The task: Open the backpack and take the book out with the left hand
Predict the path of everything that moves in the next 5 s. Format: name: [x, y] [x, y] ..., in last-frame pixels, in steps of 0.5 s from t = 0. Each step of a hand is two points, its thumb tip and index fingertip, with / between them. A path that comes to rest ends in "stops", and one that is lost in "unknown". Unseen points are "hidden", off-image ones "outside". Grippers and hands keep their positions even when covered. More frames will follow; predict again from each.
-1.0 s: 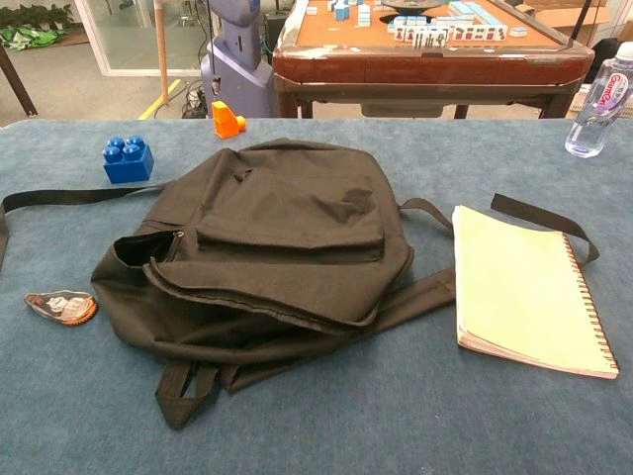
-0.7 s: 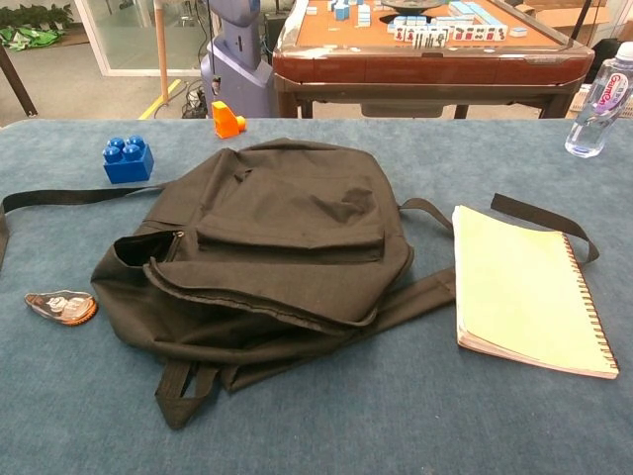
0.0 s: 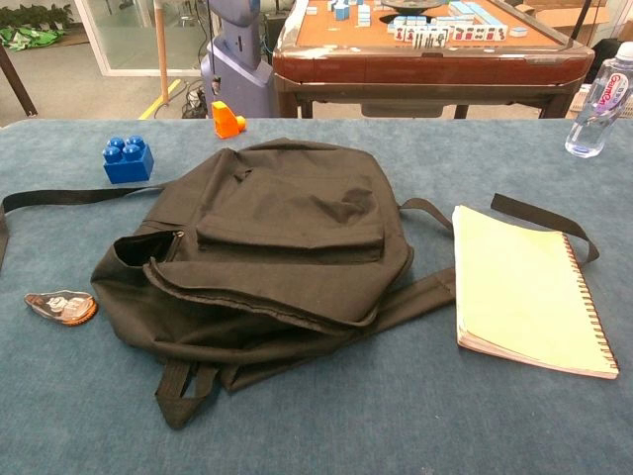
black backpack: [253, 260] [253, 260] [253, 260] [253, 260] [252, 261] [253, 260] [255, 245] [257, 235] [256, 238] stops
left robot hand: outside outside outside outside outside outside [0, 148]/[44, 63] [121, 192]/[160, 131] [202, 250]/[241, 204] [219, 280]/[261, 230] [223, 287]/[263, 236]
right robot hand: outside [522, 240]/[450, 175] [398, 281]/[334, 227] [342, 302]/[279, 247] [324, 322]/[267, 268] [298, 226]/[294, 206] [322, 156]/[318, 140] [334, 125]/[330, 112] [333, 131]/[328, 118] [341, 132]/[336, 120] [340, 136]/[336, 124]

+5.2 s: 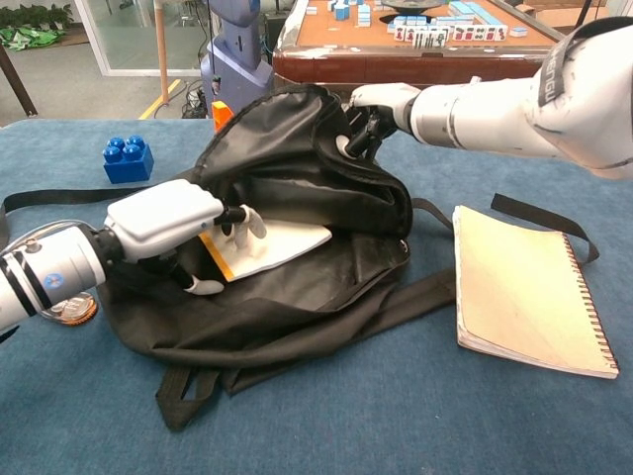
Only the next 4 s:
black backpack: [258, 242] [260, 241] [263, 239] [264, 239] [265, 239] [258, 251] [259, 260] stops
white and yellow book: [251, 227] [257, 223] [260, 207] [242, 164] [220, 114] [116, 50] [105, 81] [158, 188] [156, 228]
left robot hand: [224, 288]/[263, 237] [239, 273]/[267, 229] [244, 225]/[254, 209] [210, 146]/[211, 125] [168, 60]/[162, 30] outside [64, 4]/[71, 0] [170, 158]/[173, 129] [173, 150]/[192, 107]
right robot hand: [338, 139]/[334, 126] [344, 138]/[340, 125] [354, 135]/[351, 123] [359, 138]/[356, 125] [363, 142]/[360, 129] [349, 175]/[335, 138] [385, 199]/[327, 143] [464, 142]/[410, 82] [531, 133]/[481, 77]

